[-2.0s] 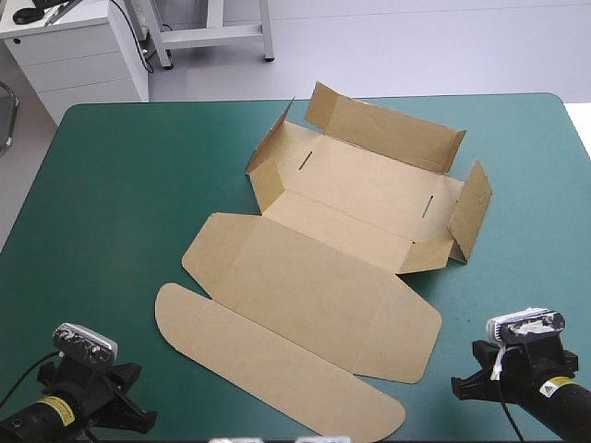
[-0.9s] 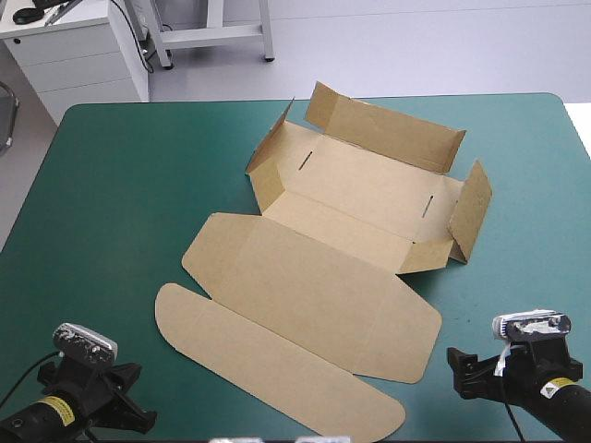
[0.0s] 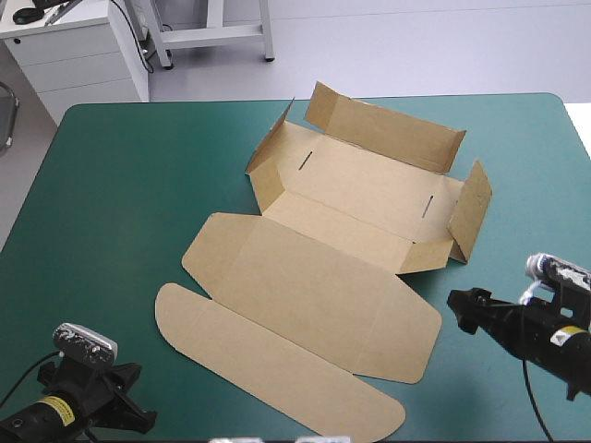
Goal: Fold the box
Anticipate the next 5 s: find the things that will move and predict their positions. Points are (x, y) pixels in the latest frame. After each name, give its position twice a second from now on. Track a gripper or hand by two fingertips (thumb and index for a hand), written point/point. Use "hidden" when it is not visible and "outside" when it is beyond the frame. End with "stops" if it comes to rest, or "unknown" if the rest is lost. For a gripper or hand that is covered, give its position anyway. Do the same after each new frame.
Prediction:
brown cardboard box: (327, 259) (327, 259) (327, 259) (331, 259) (337, 259) (341, 258) (342, 258) (343, 258) (337, 273) (336, 286) (336, 288)
left gripper: (116, 366)/(152, 401) (116, 366)/(152, 401) (116, 366)/(152, 401) (116, 366)/(152, 401) (116, 366)/(152, 401) (115, 356)/(146, 386) (112, 333)/(133, 351) (109, 310)/(119, 317) (108, 306)/(116, 310) stops
right gripper: (450, 294)/(510, 320) (425, 255)/(473, 288) (414, 243)/(454, 273) (415, 230)/(443, 253) (424, 216)/(436, 229) (416, 199)/(419, 205) (386, 178)/(389, 183) (356, 156)/(359, 161) (335, 171)/(337, 176) (326, 192)/(328, 173) (316, 175)/(330, 141)

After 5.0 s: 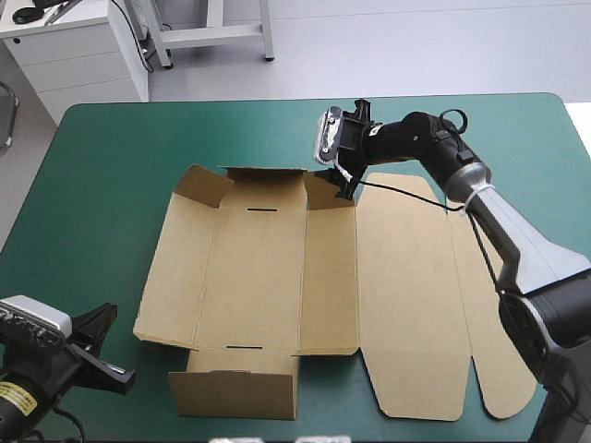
left gripper: (108, 304)/(116, 307) (108, 302)/(116, 306) (109, 302)/(118, 305) (113, 301)/(121, 304) (125, 261)/(134, 264) (152, 211)/(160, 216) (127, 193)/(133, 199) (95, 193)/(91, 204) (133, 225)/(106, 245) (154, 249)/(124, 266) (166, 268)/(144, 277)
right gripper: (315, 174)/(331, 138) (347, 104)/(366, 91) (446, 146)/(458, 139) (497, 228)/(506, 223) (509, 288)/(516, 284) (507, 312)/(516, 309) (505, 313)/(513, 310) (503, 309)/(510, 306) (501, 305)/(508, 302) stops

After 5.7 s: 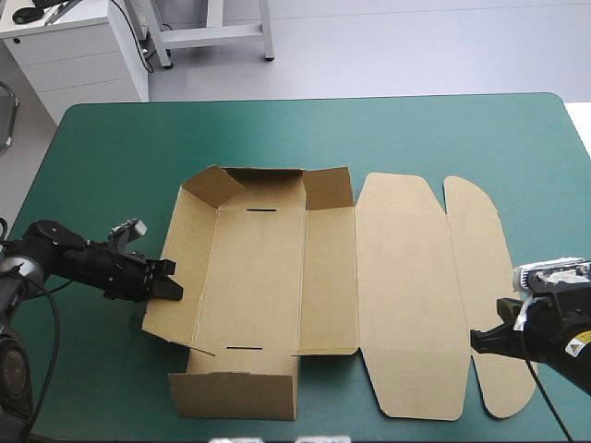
brown cardboard box: (338, 288) (334, 286) (337, 266) (331, 263) (319, 309) (322, 321) (328, 321) (326, 318) stops
left gripper: (181, 293)/(171, 292) (179, 280)/(174, 280) (202, 202)/(201, 198) (266, 133)/(265, 128) (259, 194)/(258, 190) (286, 206)/(285, 203) (294, 206)/(293, 203) (291, 202)/(290, 199) stops
right gripper: (497, 301)/(504, 298) (497, 300)/(504, 297) (508, 280)/(515, 276) (520, 263)/(528, 259) (519, 266)/(527, 262) (519, 266)/(527, 262) (519, 265)/(527, 261) (519, 254)/(527, 250) (513, 236)/(522, 233) (490, 197)/(502, 195) (467, 158)/(481, 158)

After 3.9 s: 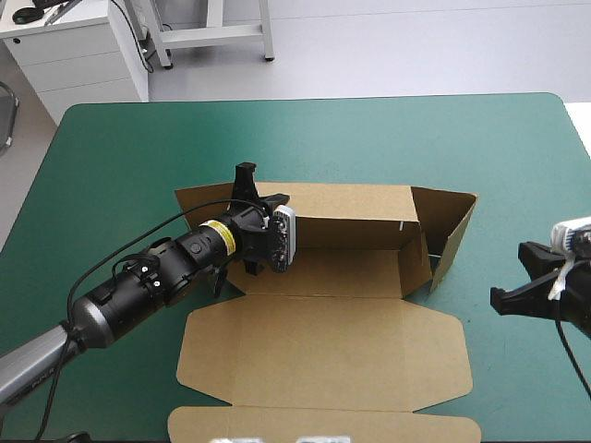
right gripper: (519, 246)/(527, 242) (496, 207)/(507, 204) (473, 168)/(486, 167) (452, 142)/(468, 142) (439, 160)/(456, 158) (433, 191)/(451, 189) (433, 225)/(454, 230) (414, 252)/(439, 266) (400, 268)/(429, 286) (382, 262)/(407, 281) (379, 248)/(397, 262)

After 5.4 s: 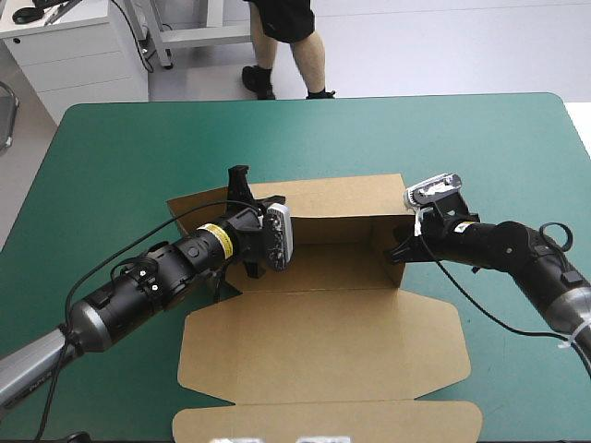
brown cardboard box: (319, 313) (349, 310) (354, 302) (354, 303) (355, 304) (356, 307) (356, 307) (354, 299) (351, 291) (343, 293) (339, 294)
left gripper: (285, 201)/(284, 198) (299, 246)/(305, 201) (300, 253)/(299, 206) (243, 194)/(222, 154) (156, 158)/(138, 141) (97, 208)/(90, 202) (107, 251)/(100, 246) (110, 248)/(103, 243) (113, 245)/(106, 240) stops
right gripper: (393, 234)/(410, 240) (408, 216)/(417, 215) (422, 209)/(430, 208) (422, 210)/(430, 209) (422, 212)/(430, 211) (423, 213)/(431, 213) (419, 209)/(427, 208) (408, 194)/(416, 193) (397, 179)/(406, 178) (389, 174)/(412, 170) (403, 161)/(438, 156)
hand on the left: outside outside outside outside outside outside outside outside (281, 47)/(276, 52) (296, 43)/(289, 46) (307, 40)/(300, 43)
hand on the right: outside outside outside outside outside outside outside outside (440, 43)/(442, 50) (438, 50)/(439, 57) (437, 54)/(438, 61)

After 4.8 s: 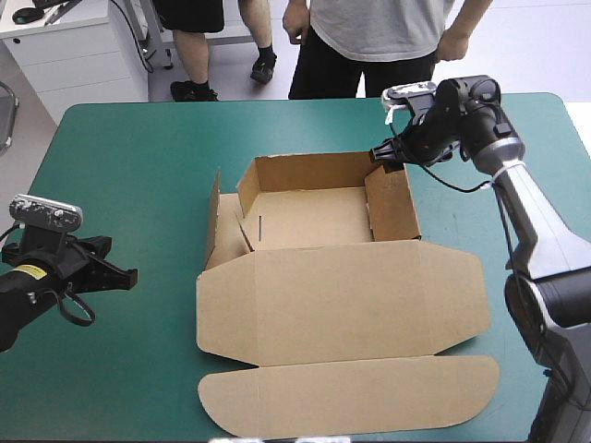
brown cardboard box: (339, 294) (339, 294) (339, 294) (339, 294) (339, 295) (359, 296) (393, 266) (401, 239) (392, 238) (390, 239) (380, 228)
left gripper: (112, 242)/(105, 236) (112, 241)/(105, 235) (122, 240)/(115, 234) (127, 239)/(120, 234) (127, 240)/(121, 236) (127, 240)/(120, 235) (128, 238)/(122, 233) (153, 228)/(148, 222) (196, 217)/(194, 209) (235, 210)/(234, 202) (243, 191)/(241, 182)
right gripper: (384, 171)/(416, 165) (427, 149)/(466, 144) (413, 180)/(453, 173) (389, 205)/(436, 197) (391, 207)/(416, 203) (412, 202)/(421, 199) (471, 175)/(480, 173) (507, 155)/(517, 154) (505, 154)/(514, 153) (503, 155)/(513, 154) (480, 149)/(490, 147)
hand on the left: (304, 41)/(296, 43) (312, 40)/(304, 42) (307, 41)/(299, 43) (312, 41)/(303, 42) (323, 27)/(315, 28) outside outside outside outside outside outside
hand on the right: (437, 54)/(438, 61) outside (434, 58)/(435, 66) (438, 61)/(439, 70) (440, 60)/(441, 69) (436, 35)/(439, 42) outside outside outside outside outside

